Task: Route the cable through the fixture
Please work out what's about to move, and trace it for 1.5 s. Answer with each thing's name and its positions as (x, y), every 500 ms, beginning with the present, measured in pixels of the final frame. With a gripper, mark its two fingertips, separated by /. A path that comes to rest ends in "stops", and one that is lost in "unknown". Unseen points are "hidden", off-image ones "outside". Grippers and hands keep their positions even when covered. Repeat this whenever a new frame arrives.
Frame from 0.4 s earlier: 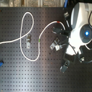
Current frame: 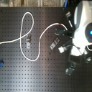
robot's right gripper: (73, 39)/(73, 38) (75, 39)/(75, 38) (72, 40)/(73, 39) (70, 40)/(70, 40)

